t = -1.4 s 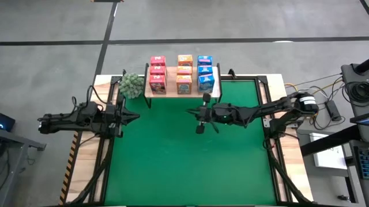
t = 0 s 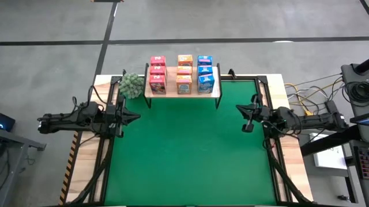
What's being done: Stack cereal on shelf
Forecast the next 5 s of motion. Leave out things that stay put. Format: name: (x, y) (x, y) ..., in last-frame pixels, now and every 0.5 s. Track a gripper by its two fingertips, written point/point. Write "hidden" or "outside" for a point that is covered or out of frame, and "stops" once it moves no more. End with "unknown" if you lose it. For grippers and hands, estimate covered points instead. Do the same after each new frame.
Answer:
robot's right gripper: (234, 107)/(234, 107) (237, 106)/(237, 106) (237, 107)/(237, 107) (238, 101)/(238, 101) stops

